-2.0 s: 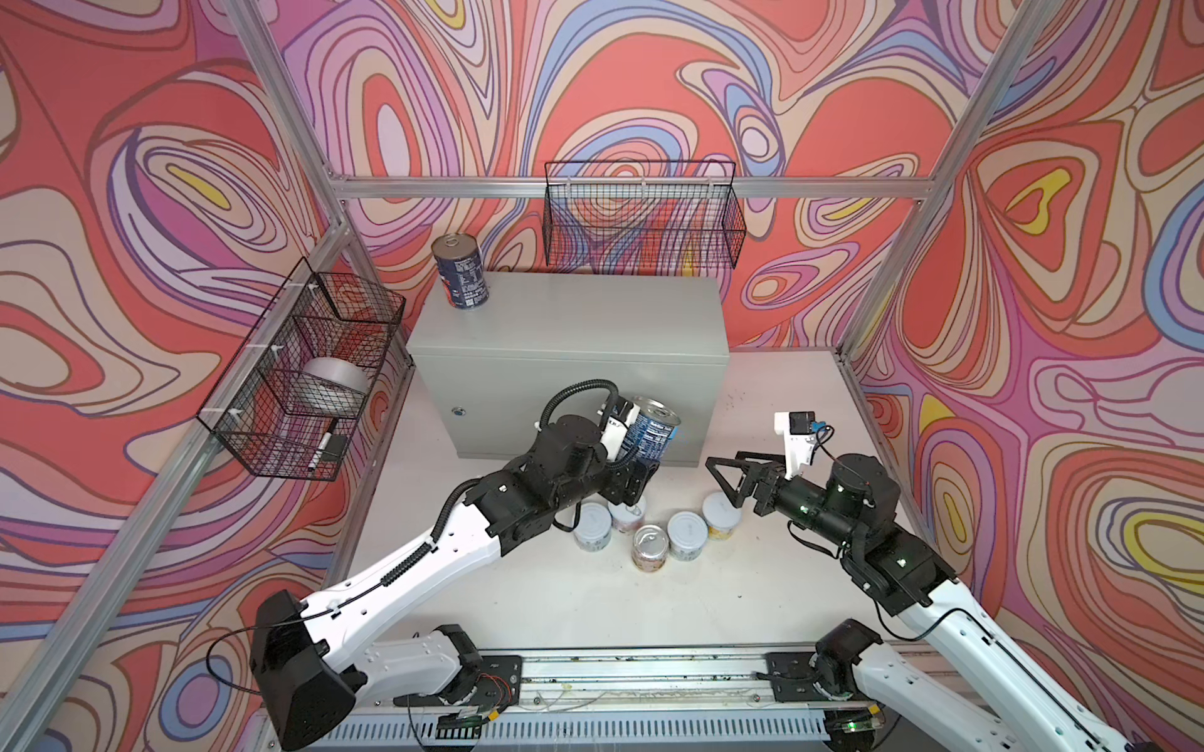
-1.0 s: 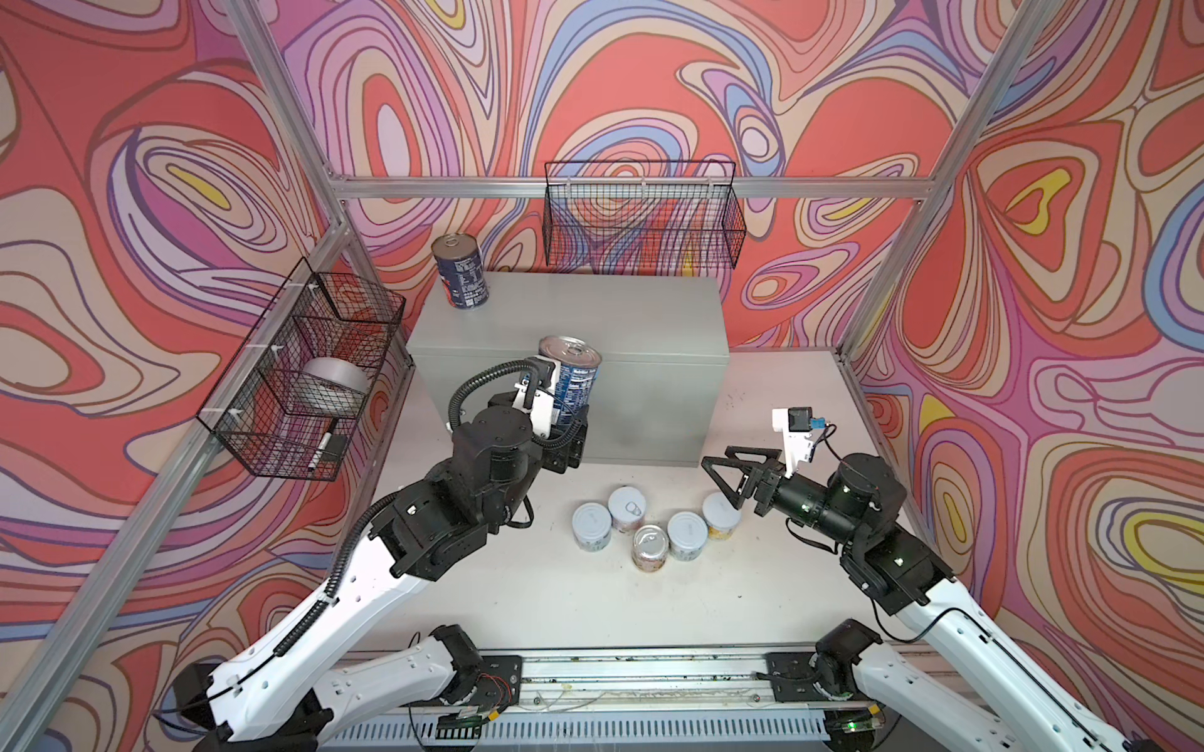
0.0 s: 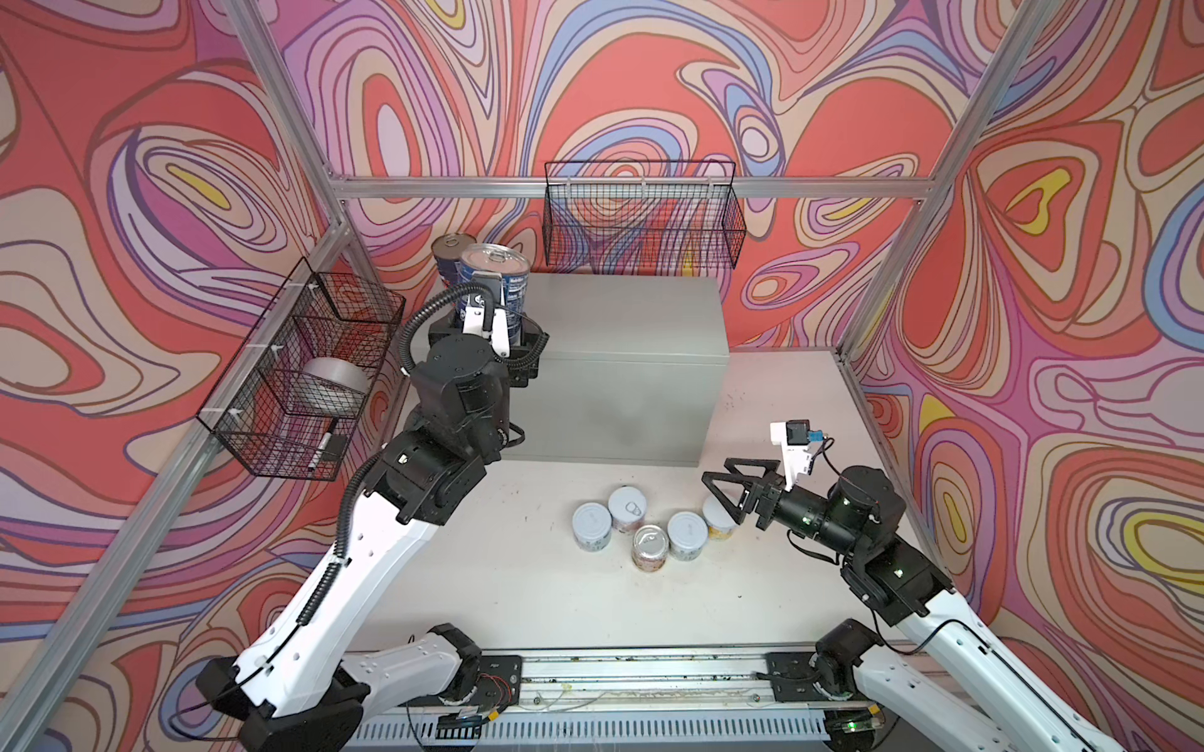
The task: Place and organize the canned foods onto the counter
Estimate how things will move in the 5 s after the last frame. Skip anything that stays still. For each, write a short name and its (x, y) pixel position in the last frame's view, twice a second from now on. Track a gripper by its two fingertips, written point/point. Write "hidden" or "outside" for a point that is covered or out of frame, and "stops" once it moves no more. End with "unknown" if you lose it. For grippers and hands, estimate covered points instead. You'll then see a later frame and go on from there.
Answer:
large blue-labeled can: (495, 293) (519, 292) (538, 285) (536, 274) (542, 269) (544, 267) (536, 274) stops
robot's left gripper: (458, 310)/(520, 314) (482, 306)/(534, 312) (511, 297)/(558, 305) (511, 285)/(557, 292) (517, 279)/(562, 286) (519, 278)/(563, 285) (518, 286)/(570, 297) (512, 290)/(568, 302) (513, 302)/(571, 314) (506, 333)/(564, 348) (502, 383)/(559, 407)
robot's right gripper: (704, 475)/(725, 463) (703, 477)/(725, 465) (702, 477)/(724, 467) (701, 474)/(725, 466) (700, 474)/(725, 467) (702, 478)/(728, 471) (701, 483)/(726, 476) (699, 483)/(724, 477) (701, 487)/(728, 482) (707, 501)/(741, 501) (707, 506)/(748, 509)

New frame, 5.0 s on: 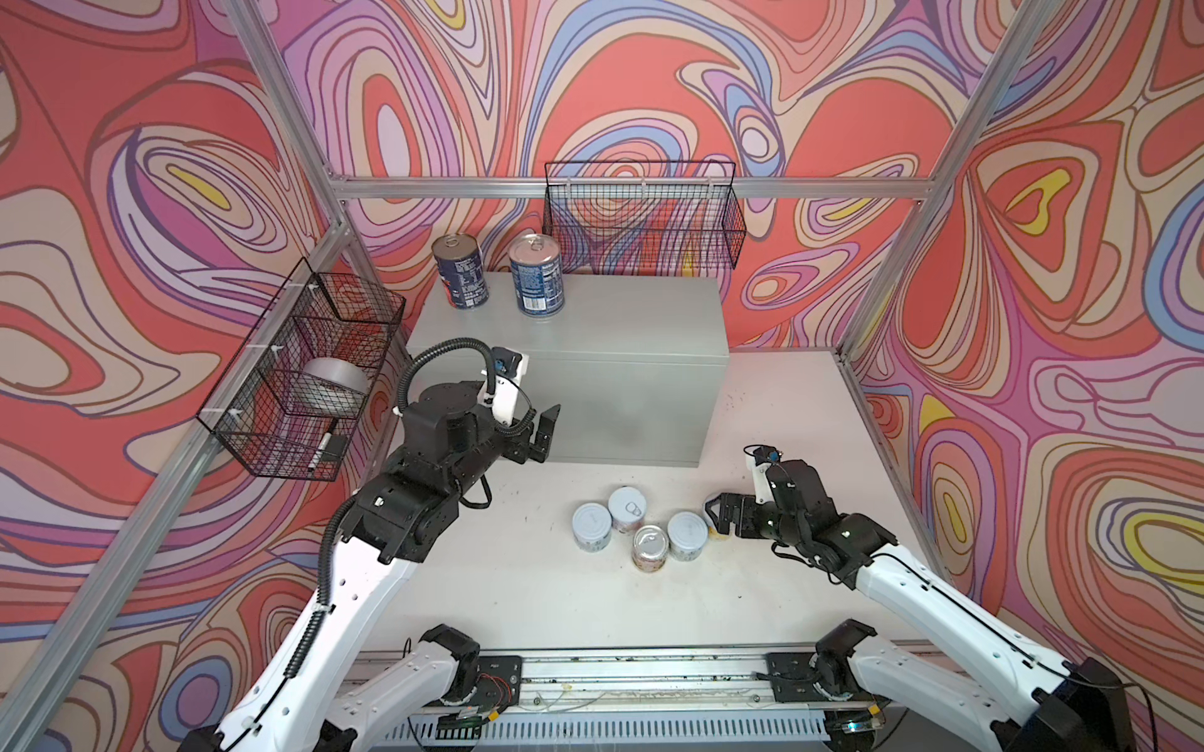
robot's left gripper: (502, 384)/(559, 407) (520, 447)/(569, 466) stops
robot's right gripper: (707, 506)/(748, 509) (709, 504)/(751, 513) (702, 500)/(743, 512) (701, 505)/(740, 515) (703, 501)/(740, 511) (704, 498)/(741, 507) (699, 495)/(734, 505) (697, 493)/(732, 503) (701, 494)/(736, 503) (704, 490)/(738, 500) (704, 481)/(738, 490)

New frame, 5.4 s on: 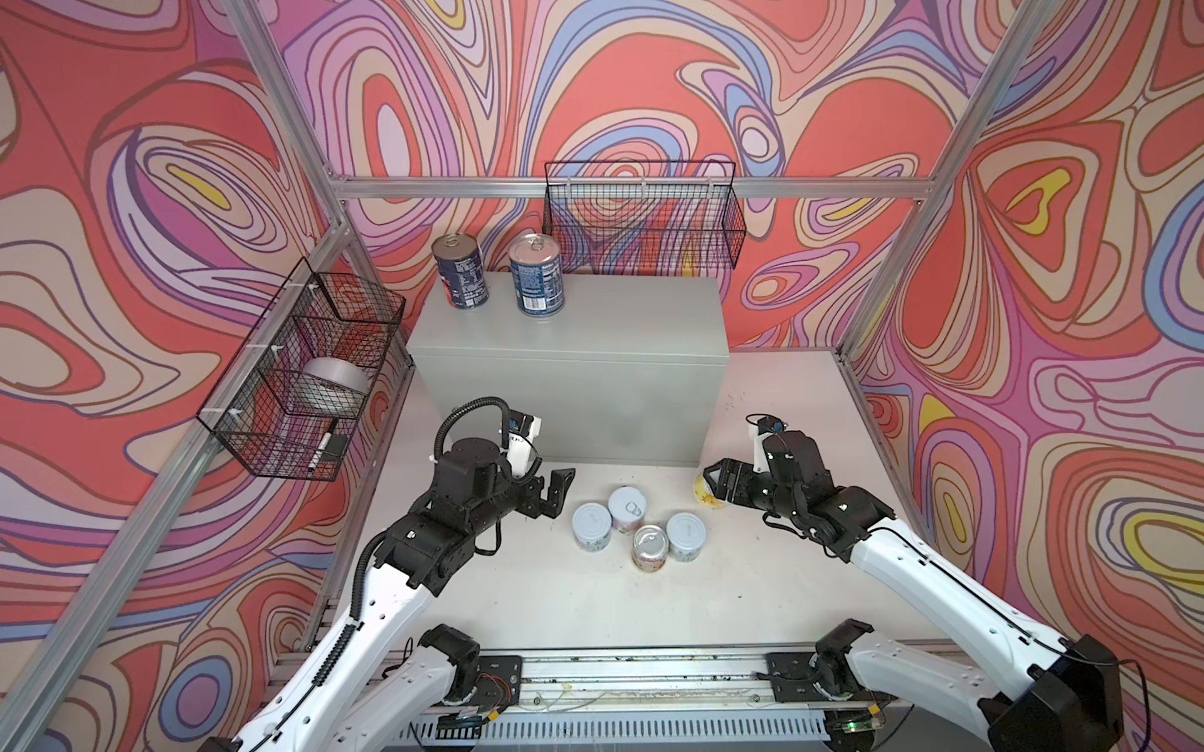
small yellow can: (713, 489) (705, 487) (698, 479) (692, 478) (689, 478) (690, 478) (690, 478) (690, 478) (685, 477) (677, 476) (613, 447)
robot's left gripper: (526, 454)/(574, 473) (572, 466)/(615, 493) (637, 473)/(677, 508) (663, 465)/(702, 501) (675, 464)/(712, 502) (680, 470)/(711, 504) (685, 469)/(715, 503) (693, 470)/(718, 501) (682, 466)/(709, 496) (667, 460)/(696, 488) (606, 434)/(641, 457)
robot's right gripper: (706, 472)/(739, 480) (701, 471)/(733, 477) (695, 463)/(725, 468) (689, 463)/(717, 468) (685, 463)/(711, 467) (686, 468)/(712, 471) (685, 469)/(710, 472) (685, 469)/(711, 472) (685, 469)/(713, 470) (693, 466)/(722, 465) (700, 465)/(729, 462)

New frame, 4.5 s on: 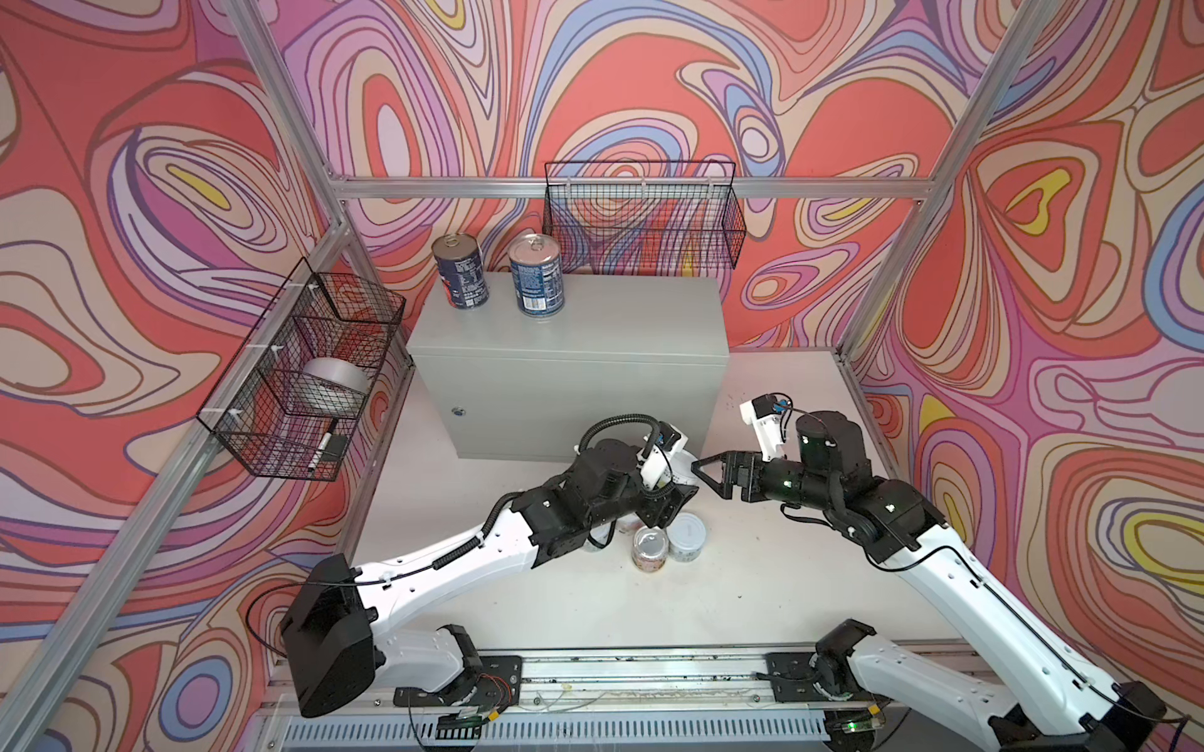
small yellow can: (677, 476) (613, 447) (567, 411) (532, 372) (500, 337) (485, 322) (480, 319) stops
robot's left gripper: (667, 460)/(696, 488) (606, 434)/(641, 457) (541, 402)/(583, 417) (512, 365)/(556, 374) (483, 326)/(527, 328) (469, 324)/(510, 321) (464, 313)/(506, 311) (456, 309)/(497, 308) (456, 317)/(510, 316) (439, 326)/(498, 324) (433, 362)/(494, 363)

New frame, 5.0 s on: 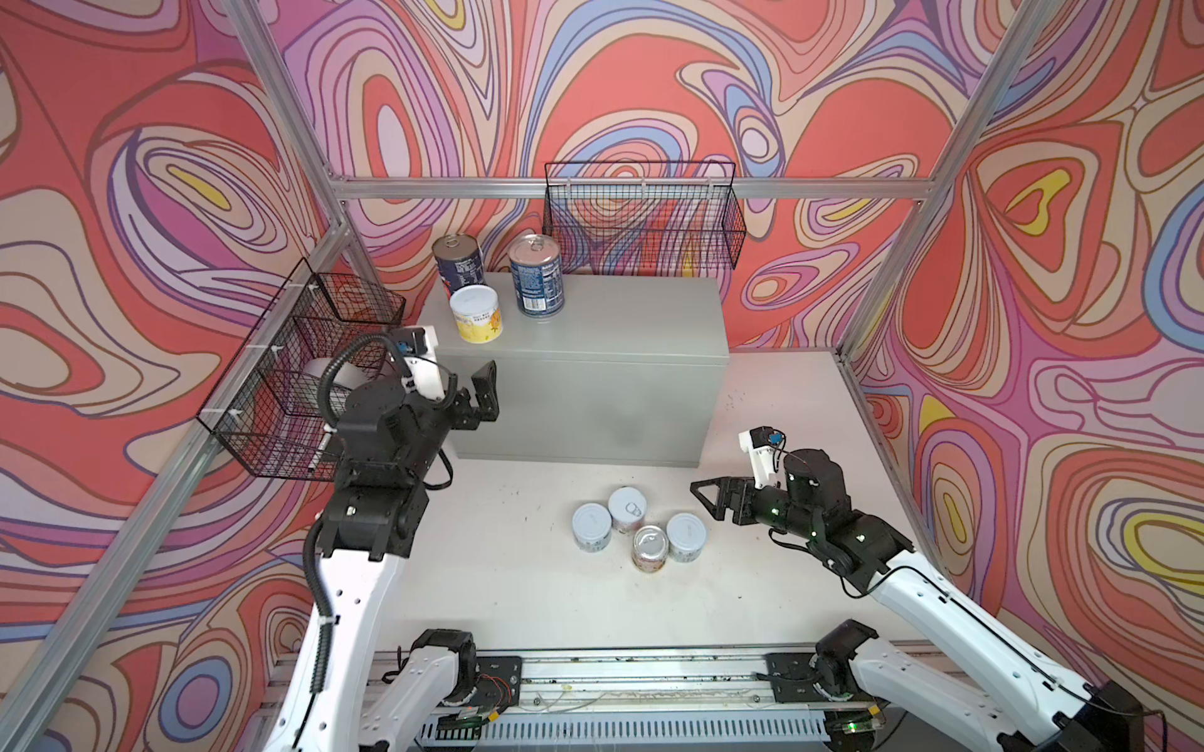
robot's left gripper: (433, 362)/(494, 363) (454, 432)/(510, 443) (463, 474)/(516, 484) (466, 478)/(518, 488) (466, 477)/(518, 484) (469, 478)/(520, 484) (469, 478)/(520, 484) (479, 478)/(528, 487) (506, 477)/(549, 493) (509, 470)/(550, 476) (505, 475)/(548, 478)
robot's right gripper: (692, 486)/(722, 485) (688, 492)/(720, 494) (682, 494)/(715, 497) (654, 488)/(686, 489) (645, 491)/(675, 493) (628, 487)/(659, 487) (621, 507)/(656, 500) (618, 511)/(654, 501) stops

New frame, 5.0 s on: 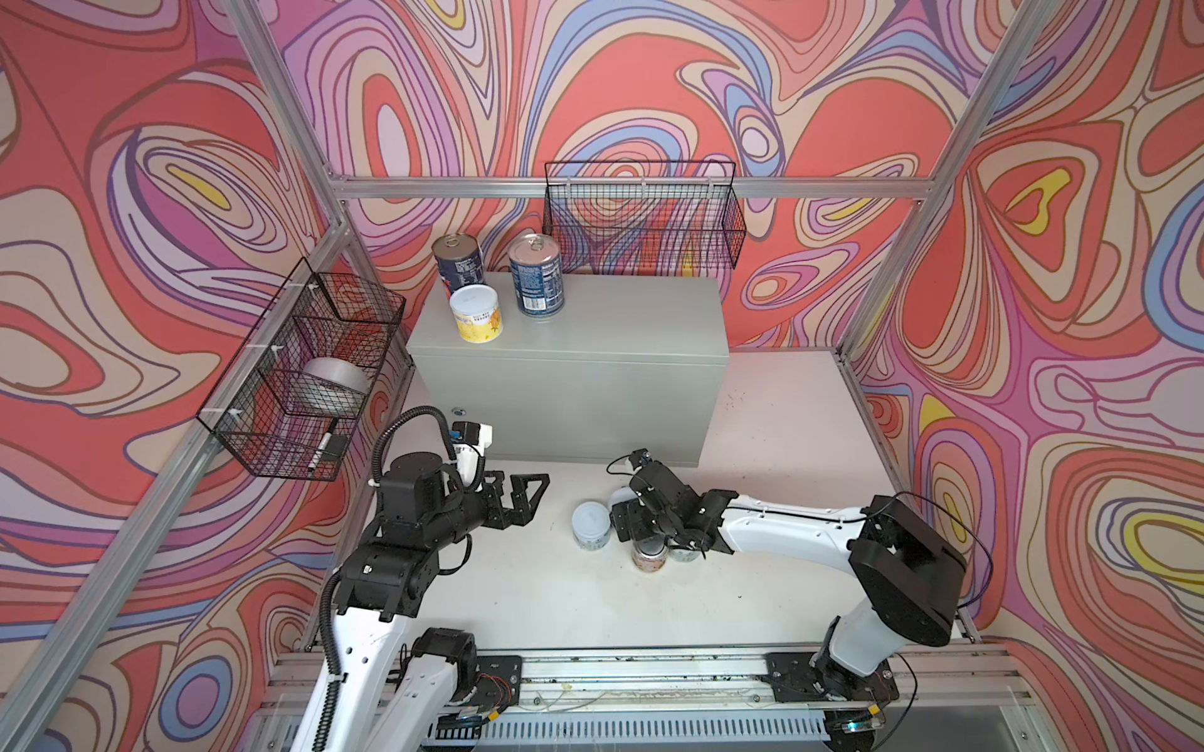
small pale blue can: (593, 526) (593, 526) (593, 526) (593, 526) (593, 526) (593, 526) (593, 526) (602, 518) (625, 502) (633, 499) (637, 498)
robot's left gripper: (505, 475)/(548, 478) (506, 478)/(549, 483) (535, 494)/(578, 504) (558, 515)/(602, 528) (566, 522)/(609, 535) (580, 520)/(612, 530) (581, 511)/(615, 522) (580, 498)/(613, 510) (588, 468)/(624, 480) (592, 476)/(627, 487) (606, 477)/(639, 485)
robot's right gripper: (611, 517)/(648, 505) (619, 520)/(656, 509) (626, 517)/(664, 509) (632, 510)/(671, 502) (639, 514)/(675, 501) (646, 515)/(682, 501) (648, 518)/(684, 504) (642, 529)/(674, 511) (620, 526)/(647, 496) (609, 509)/(637, 477) (605, 507)/(633, 475)

